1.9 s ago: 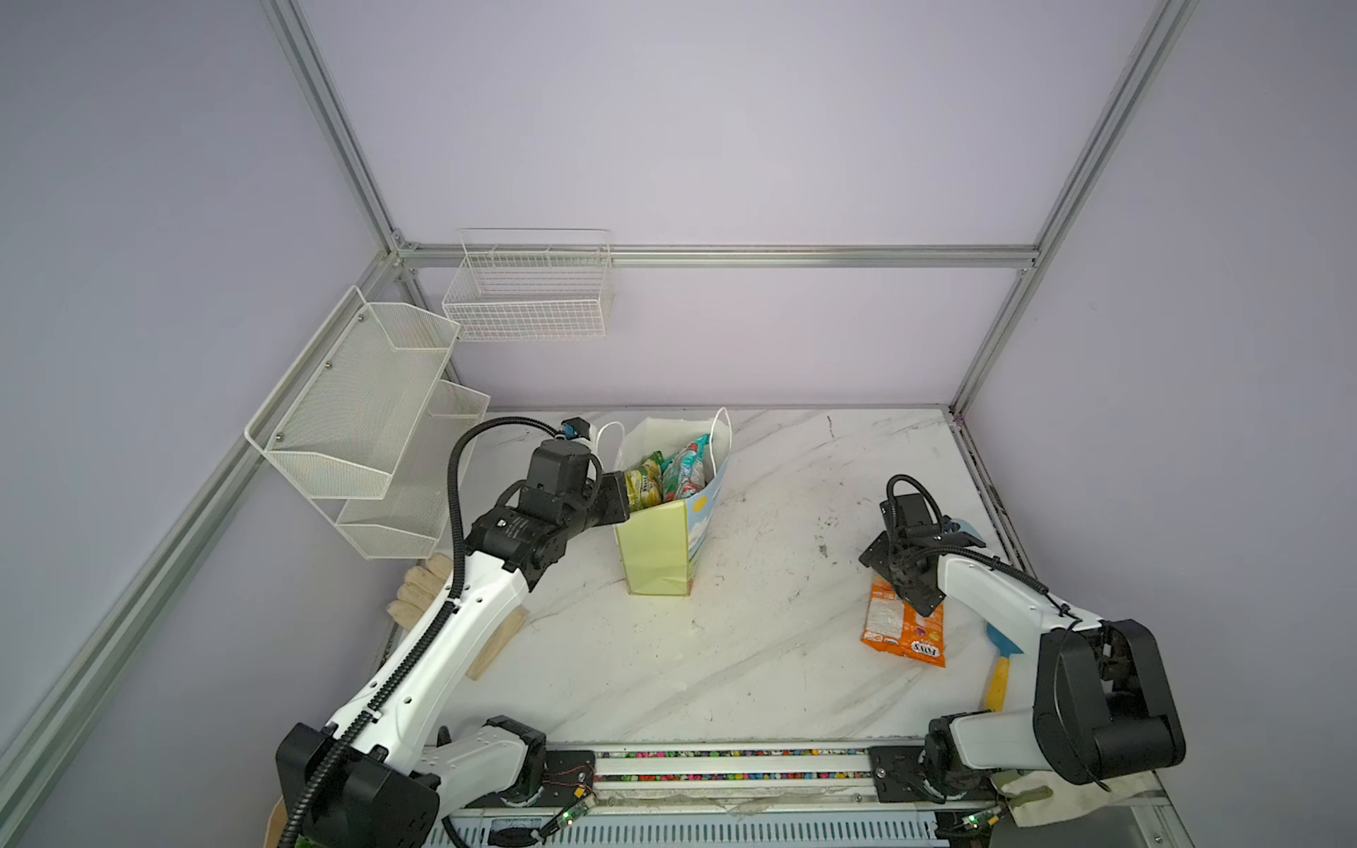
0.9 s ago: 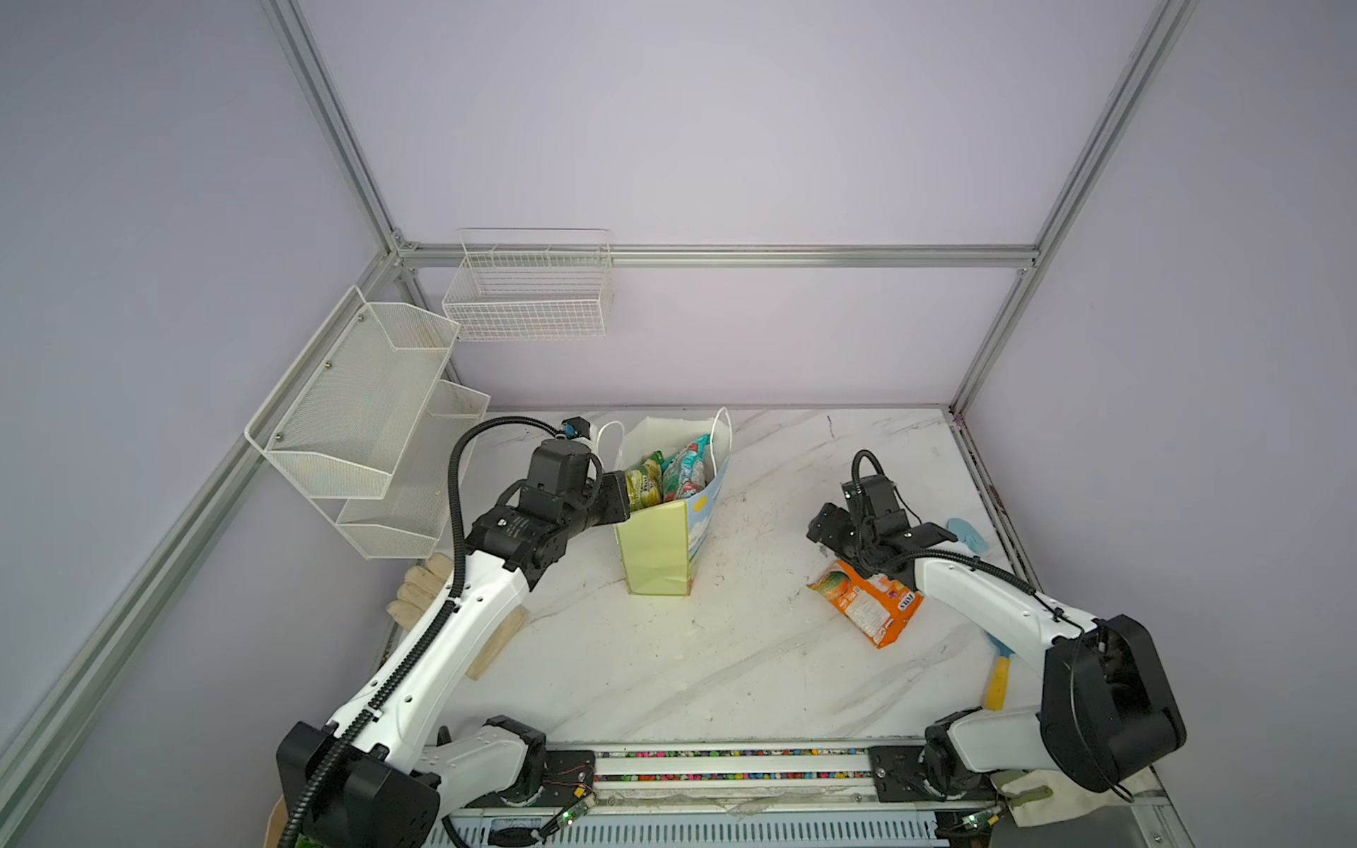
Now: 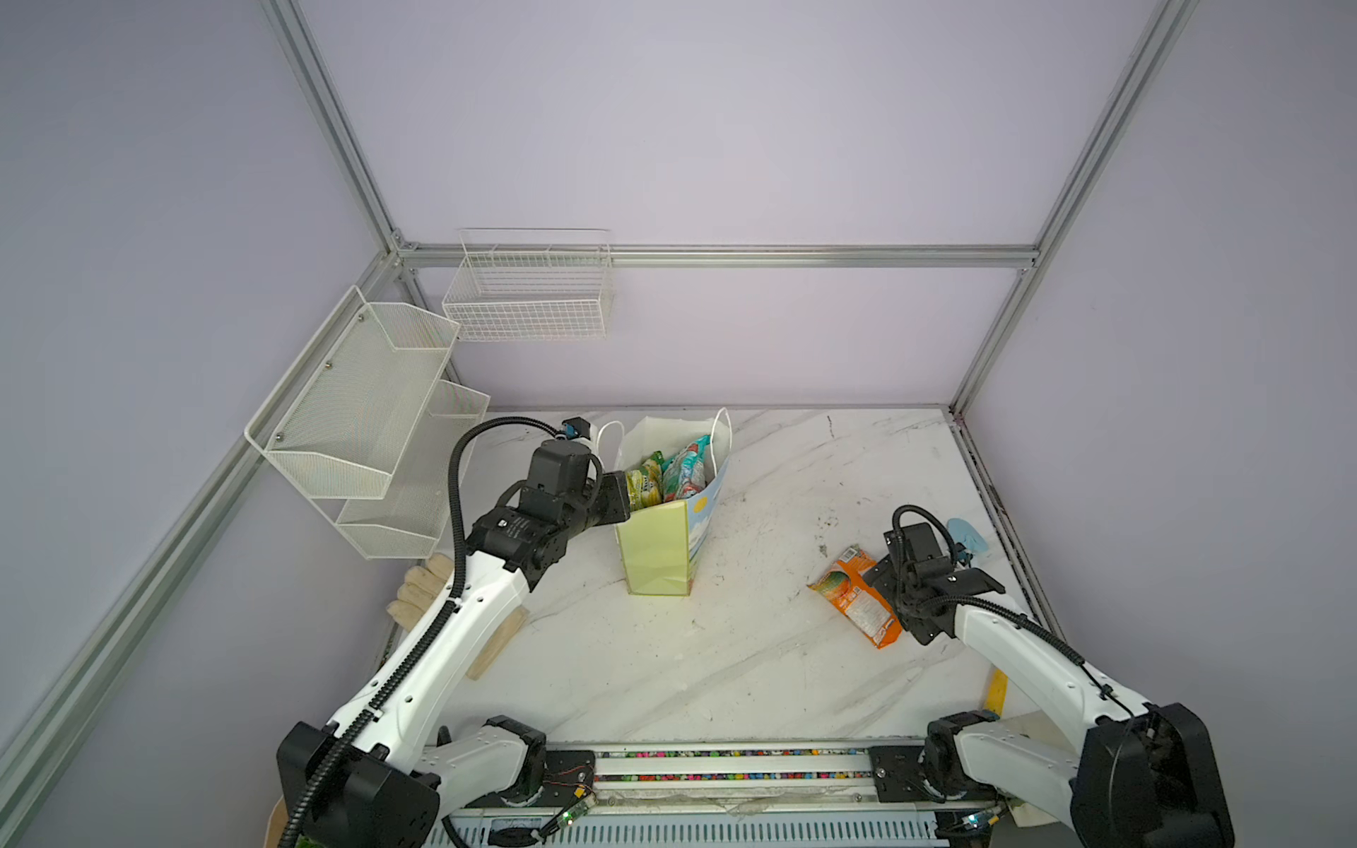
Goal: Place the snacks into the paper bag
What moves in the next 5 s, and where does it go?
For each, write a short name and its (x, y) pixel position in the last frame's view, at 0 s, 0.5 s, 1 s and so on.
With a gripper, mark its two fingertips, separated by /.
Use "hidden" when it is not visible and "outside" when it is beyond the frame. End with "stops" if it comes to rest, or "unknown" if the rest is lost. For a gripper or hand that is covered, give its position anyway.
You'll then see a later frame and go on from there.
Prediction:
orange snack packet: (865, 598) (862, 595) (855, 586) (862, 573) (868, 558) (871, 531) (867, 486) (860, 451) (825, 430) (759, 416) (705, 400)
robot's right gripper: (881, 577)/(918, 618) (874, 594)/(904, 628) (877, 602)/(887, 614) (883, 603)/(884, 604) (887, 551)/(888, 552) (882, 519)/(883, 521) (877, 478)/(879, 479) (864, 424)/(865, 425) (822, 393)/(823, 394) (761, 388)/(762, 388) (709, 378)/(710, 379)

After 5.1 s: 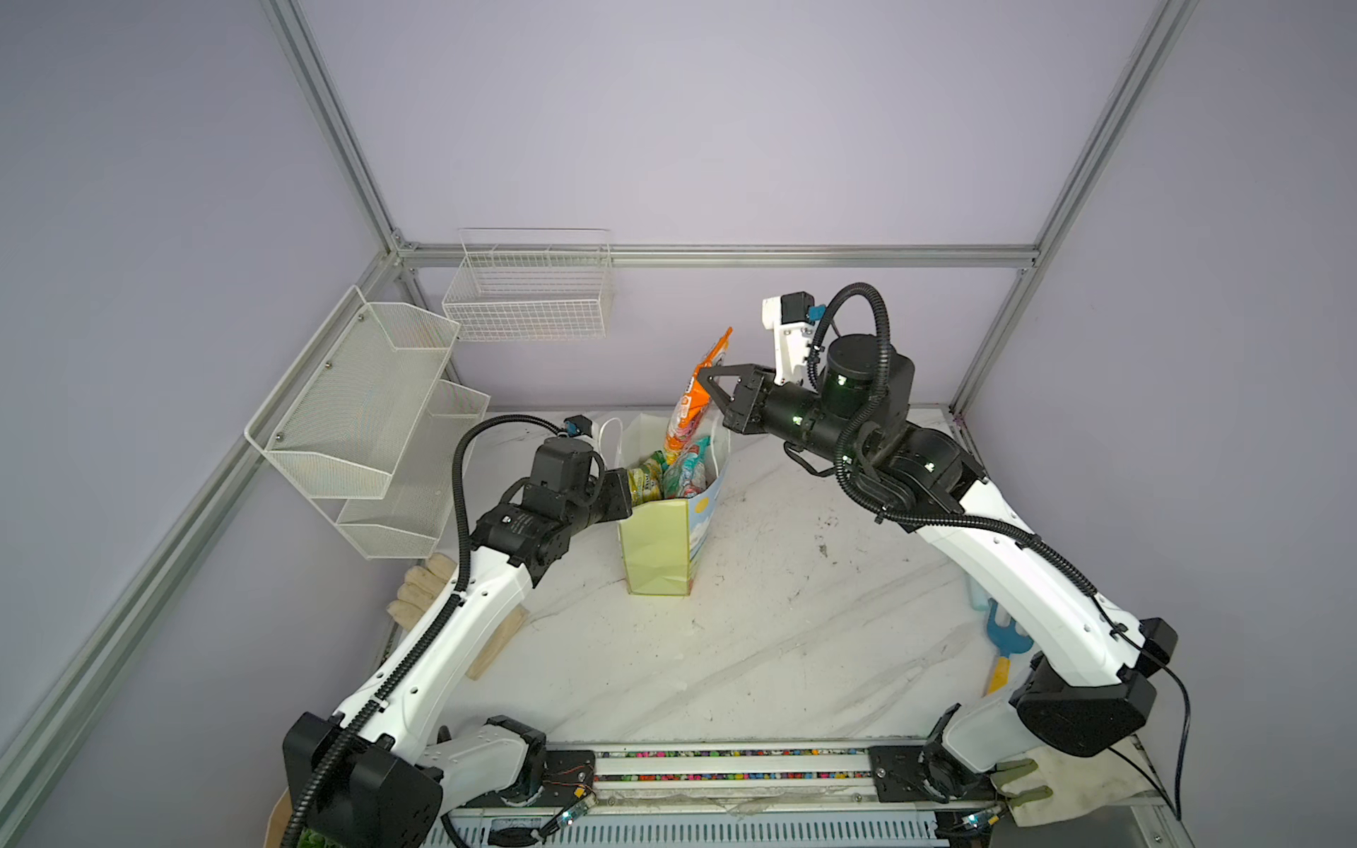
orange snack packet: (695, 396) (665, 411) (653, 422) (644, 436) (658, 434) (662, 453) (663, 463) stops
robot's left gripper: (622, 484)/(624, 484) (622, 484)/(623, 484) (620, 485)/(622, 485) (617, 486)/(618, 485) (615, 485)/(617, 485) (613, 486)/(615, 486) (612, 486)/(613, 486) (608, 485)/(615, 484) (599, 468)/(619, 465) (575, 437)/(603, 433) (602, 423)/(603, 423)
robot's right gripper: (697, 375)/(698, 376) (652, 379)/(653, 379) (639, 394)/(641, 394) (636, 414)/(638, 414) (649, 405)/(650, 405) (656, 432)/(658, 431) (645, 435)/(672, 430) (671, 402)/(704, 400) (683, 425)/(722, 426) (694, 429)/(729, 431) (701, 424)/(702, 424)

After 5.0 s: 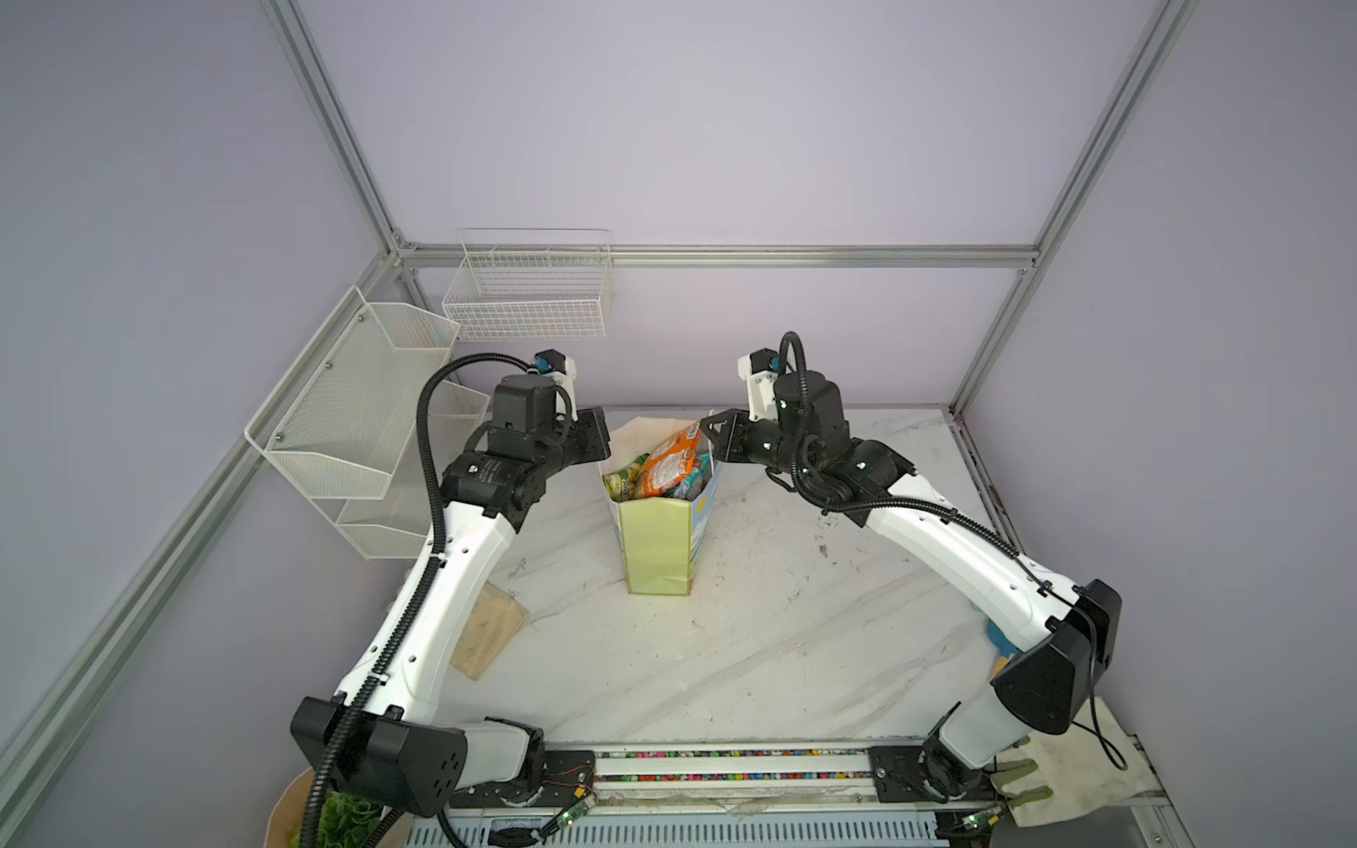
robot's left gripper: (603, 422)/(604, 421) (604, 413)/(606, 413) (620, 427)/(621, 426) (616, 431)/(617, 431) (599, 436)/(623, 429) (574, 439)/(621, 429) (544, 441)/(603, 431) (516, 461)/(579, 449) (506, 487)/(570, 475) (501, 509)/(564, 496) (494, 526)/(557, 512)
robot's right gripper: (699, 423)/(701, 424) (690, 427)/(692, 427) (671, 417)/(672, 417) (680, 439)/(682, 439) (679, 431)/(694, 432) (686, 424)/(720, 424) (709, 414)/(753, 413) (767, 429)/(819, 427) (803, 448)/(860, 448) (837, 477)/(897, 475) (864, 504)/(925, 508)

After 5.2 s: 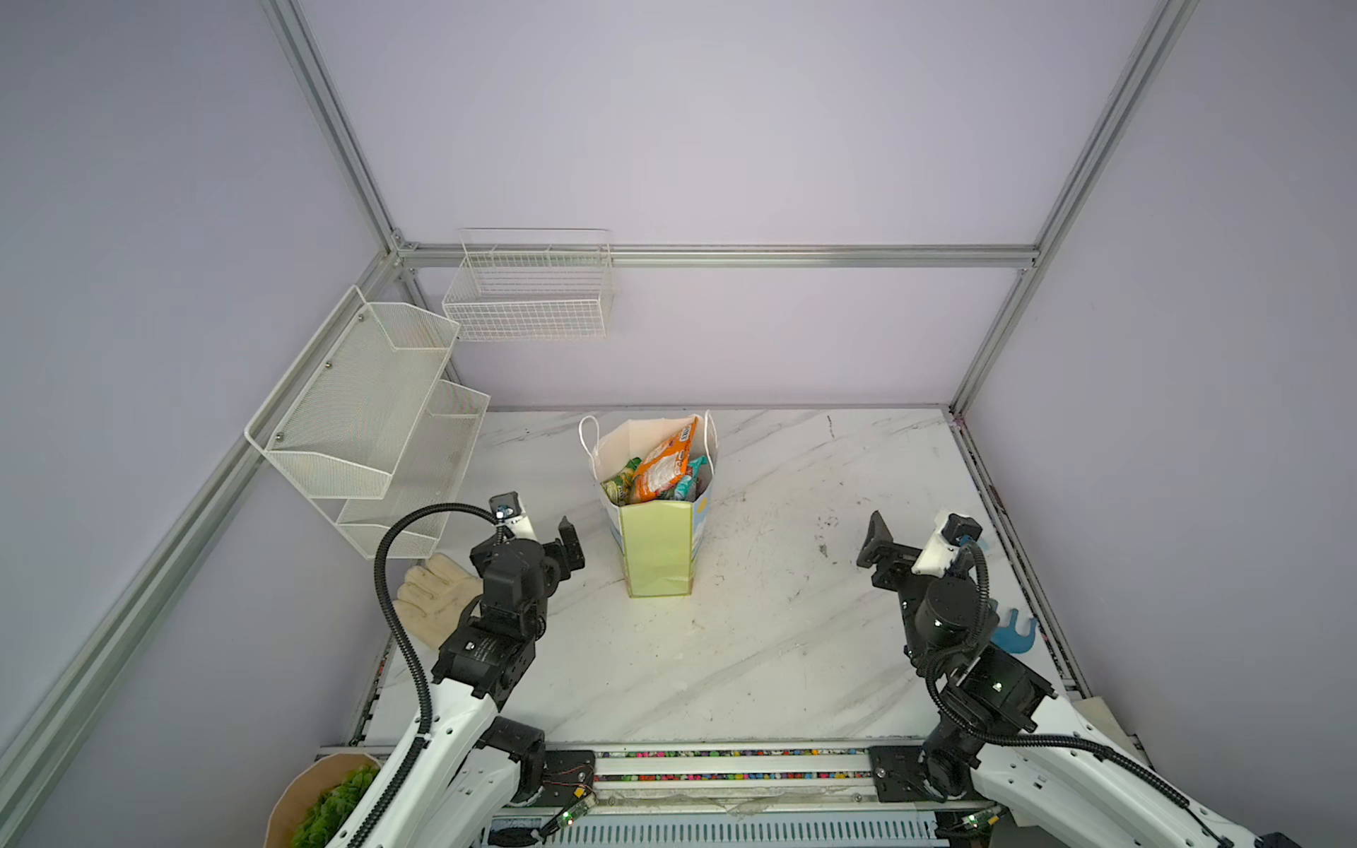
robot's left gripper: (503, 533)/(565, 520) (507, 550)/(568, 538) (499, 557)/(559, 544) (499, 571)/(558, 558) (495, 566)/(553, 548) (489, 565)/(546, 545) (486, 563)/(543, 541) stops
robot's right gripper: (873, 514)/(932, 528) (880, 535)/(939, 549) (873, 546)/(933, 560) (885, 540)/(945, 559) (892, 530)/(950, 550) (901, 523)/(959, 543) (898, 519)/(955, 537) (900, 517)/(956, 534) (903, 517)/(957, 536) stops

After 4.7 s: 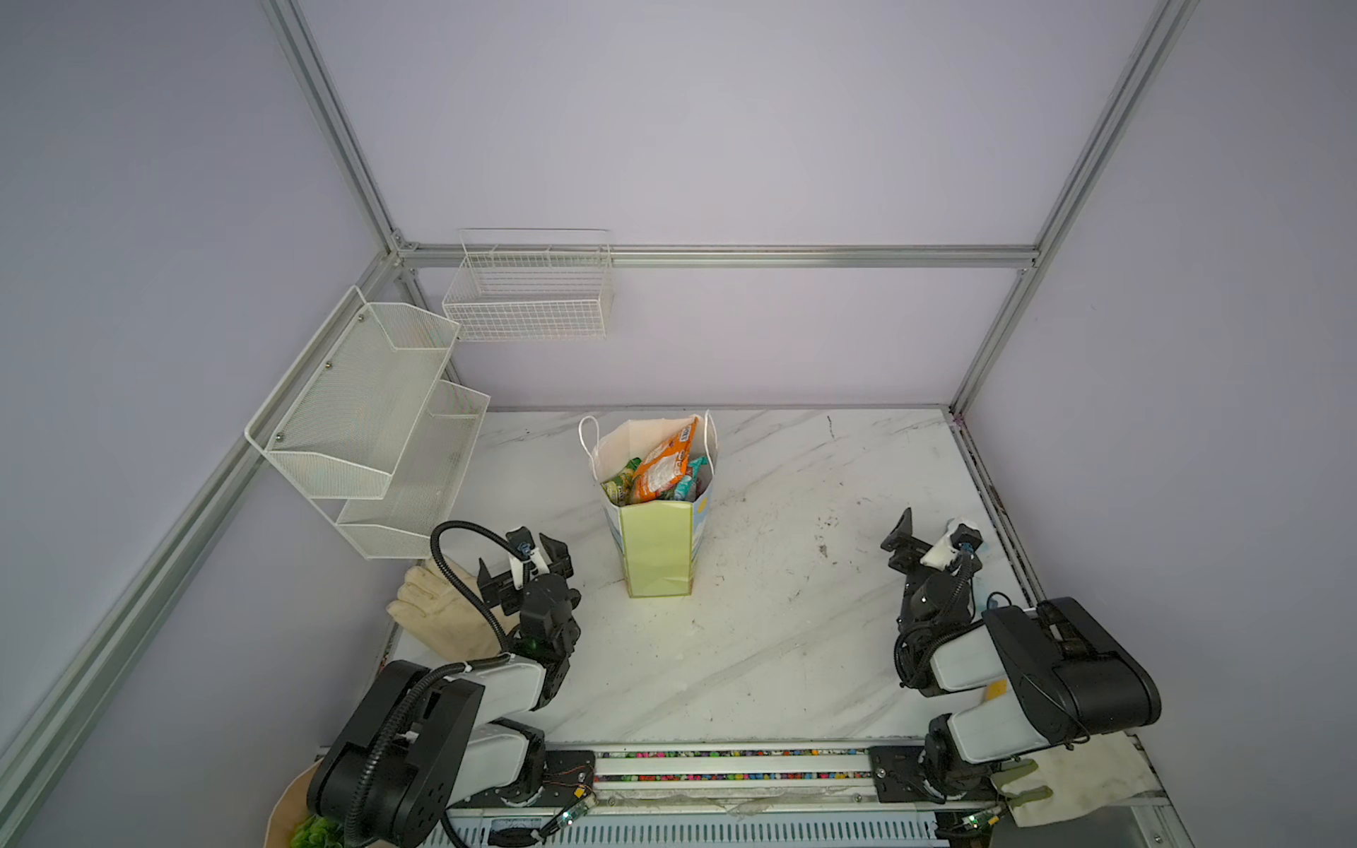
robot's left gripper: (483, 557)/(539, 535) (484, 553)/(540, 531) (486, 547)/(541, 524) (520, 538)/(575, 531) (523, 534)/(578, 532) (510, 521)/(564, 516) (507, 529)/(560, 522) (522, 524)/(575, 523) stops
robot's right gripper: (907, 510)/(958, 532) (911, 507)/(960, 529) (886, 521)/(936, 535) (842, 528)/(893, 525) (846, 515)/(897, 514) (856, 486)/(906, 488) (860, 485)/(910, 490) (860, 497)/(911, 501) (864, 481)/(914, 487) stops

